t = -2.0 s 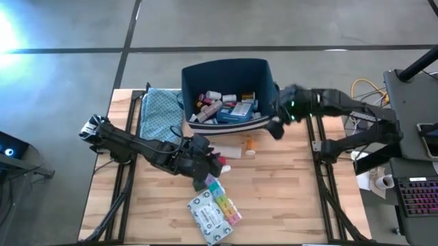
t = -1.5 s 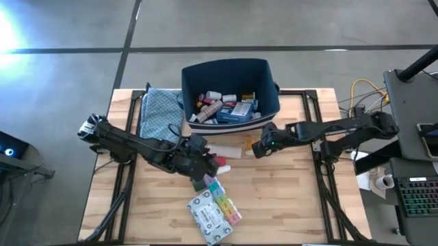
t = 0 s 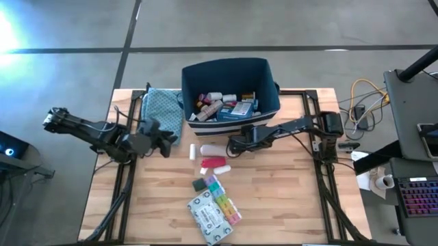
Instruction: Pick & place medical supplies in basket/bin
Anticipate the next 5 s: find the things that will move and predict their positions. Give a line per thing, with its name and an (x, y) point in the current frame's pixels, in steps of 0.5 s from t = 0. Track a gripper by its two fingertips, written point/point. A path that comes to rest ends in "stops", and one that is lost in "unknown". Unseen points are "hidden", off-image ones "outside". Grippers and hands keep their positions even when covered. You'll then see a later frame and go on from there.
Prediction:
navy fabric basket with striped side: (231, 96) (231, 96) (231, 96) (242, 118) (245, 119) (242, 108) stops
orange pill bottle with white cap: hidden hidden (236, 159) (279, 186) (300, 198) (302, 197) hidden hidden hidden (264, 93) (251, 94)
small white bottle: (222, 169) (222, 169) (222, 169) (225, 173) (227, 177) stops
red bottle: (214, 162) (214, 162) (214, 162) (215, 167) (217, 171) stops
long pale pink bottle: (218, 151) (218, 150) (218, 150) (220, 156) (222, 159) stops
robot's left gripper: (174, 133)/(178, 136) (176, 133)/(179, 137) (175, 134)/(179, 137) (176, 143)/(180, 145) (180, 147)/(183, 149) (181, 145)/(184, 149) (180, 146)/(184, 149) (180, 146)/(184, 149) (180, 146)/(184, 149) (180, 146)/(184, 149) (182, 151)/(187, 152)
robot's right gripper: (242, 145)/(253, 143) (239, 151)/(245, 148) (237, 105)/(246, 101) (259, 144)/(264, 137) (280, 174)/(286, 166) (304, 196)/(312, 189) (298, 207)/(312, 200) (293, 198)/(306, 194) (282, 193)/(287, 192) (265, 108)/(271, 107) (241, 97)/(250, 92)

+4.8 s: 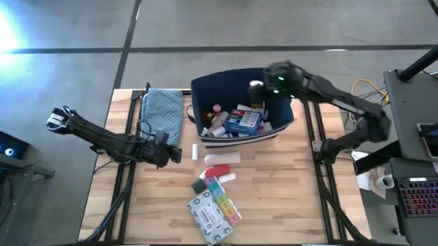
orange pill bottle with white cap: (256, 90) (243, 99) (229, 108) stops
small white tube: (195, 152) (195, 151) (195, 151) (192, 156) (203, 115) (230, 107) (236, 107) stops
small white bottle: (227, 178) (227, 178) (227, 178) (227, 178) (227, 178) (227, 178) (227, 178) (227, 178) hidden hidden (245, 117)
robot's left gripper: (177, 148)/(182, 150) (188, 152)/(196, 154) (192, 154)/(198, 156) (189, 160)/(190, 160) (193, 110)/(194, 111) (205, 101)/(213, 110) (184, 127)/(189, 139) (175, 141)/(181, 150) (175, 142)/(181, 151) (175, 142)/(181, 151) (173, 147)/(179, 155)
robot's right gripper: (248, 92)/(254, 89) (240, 91)/(254, 81) (246, 87)/(261, 78) (249, 86)/(264, 76) (251, 85)/(266, 75) (259, 102)/(270, 87) (260, 163)/(258, 145) (245, 186)/(240, 172) (234, 187)/(231, 174) (235, 180)/(234, 176) (242, 144)/(243, 142)

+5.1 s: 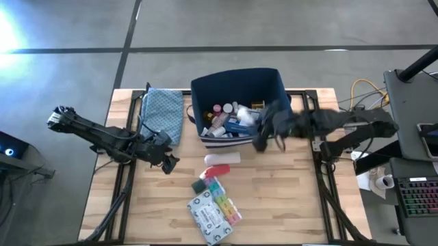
small white bottle: (245, 117) (241, 102) (220, 117) (213, 119) (210, 120) (210, 120) (210, 120) (210, 120) (210, 120) (210, 120) hidden
dark green bottle: (200, 186) (200, 186) (200, 186) hidden hidden hidden hidden hidden hidden hidden (223, 122)
robot's left gripper: (173, 150)/(179, 159) (182, 167)/(188, 171) (189, 170)/(195, 177) (197, 178)/(204, 187) (192, 184)/(199, 192) (186, 175)/(189, 178) (191, 165)/(194, 171) (194, 164)/(195, 176) (196, 170)/(196, 181) (189, 174)/(190, 181) (217, 136)/(219, 145)
robot's right gripper: (247, 126)/(248, 124) (245, 110)/(248, 107) (243, 113)/(250, 105) (256, 120)/(262, 111) (258, 125)/(263, 114) (258, 120)/(263, 109) stops

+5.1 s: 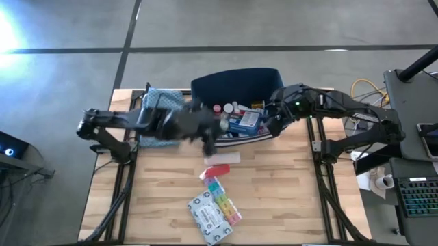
dark green bottle: (223, 122) hidden (209, 113) (209, 113) (209, 113) (209, 113) (209, 113) hidden hidden (209, 109) (209, 109)
red bottle: (218, 171) (218, 171) (218, 171) (218, 171) (218, 171) (217, 169) (234, 144) (230, 130) (219, 120) stops
robot's left gripper: (222, 122)/(225, 131) (220, 89)/(229, 100) (215, 150)/(218, 166) (213, 171)/(216, 185) (214, 168)/(217, 180) (212, 172)/(213, 176) (229, 166)/(229, 169) (224, 98)/(226, 102) (213, 100)/(222, 113) (200, 140)/(209, 152) (191, 160)/(200, 171)
robot's right gripper: (260, 118)/(265, 108) (281, 124)/(286, 115) (282, 130)/(287, 121) (278, 131)/(283, 122) (279, 131)/(283, 122) (279, 130)/(284, 121) (279, 129)/(284, 120) (278, 129)/(283, 120) (276, 151)/(277, 140) (265, 175)/(265, 163) (238, 172)/(238, 156)

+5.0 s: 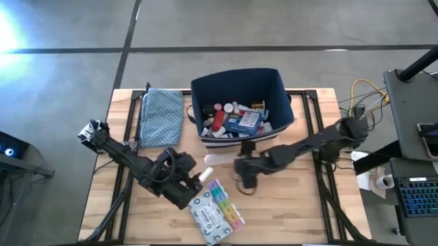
long pale pink bottle: (222, 159) (222, 159) (222, 158) (221, 134) (240, 89) (240, 103) stops
slim white tube: (206, 174) (205, 174) (205, 176) (203, 182) (203, 182) (203, 182) (203, 182) (203, 182) (201, 180) (202, 160) (209, 116)
robot's left gripper: (191, 160)/(200, 171) (189, 161)/(198, 172) (188, 160)/(196, 171) (188, 162)/(197, 173) (188, 162)/(197, 172) (193, 171)/(200, 182) (195, 173)/(199, 185) (197, 174)/(201, 185) (202, 177)/(205, 184) (197, 178)/(198, 178) (214, 139)/(214, 140)
robot's right gripper: (238, 172)/(238, 156) (227, 167)/(228, 153) (231, 171)/(232, 164) (230, 146)/(230, 142) (245, 98)/(251, 92) (243, 114)/(252, 99) (251, 128)/(257, 113) (250, 135)/(256, 120) (248, 136)/(255, 121) (249, 134)/(255, 119) (249, 131)/(256, 115)

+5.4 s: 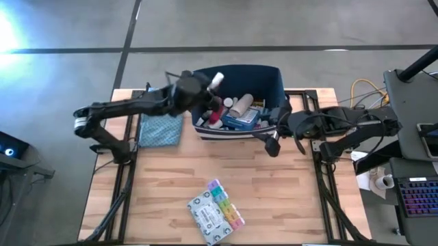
slim white tube: (216, 81) (234, 100) stops
robot's left gripper: (214, 83)/(219, 87) (213, 100)/(221, 109) (202, 151)/(204, 164) (189, 176)/(196, 185) (191, 190)/(198, 200) (191, 190)/(198, 200) (193, 194)/(201, 201) (196, 197)/(203, 203) (196, 193)/(202, 199) (196, 192)/(202, 200) (199, 189)/(204, 196)
robot's right gripper: (252, 133)/(259, 117) (263, 128)/(272, 113) (260, 125)/(268, 109) (258, 135)/(265, 119) (258, 135)/(265, 119) (258, 136)/(265, 120) (258, 136)/(265, 120) (258, 136)/(265, 120) (259, 144)/(265, 129) (260, 147)/(266, 131) (264, 182)/(266, 167)

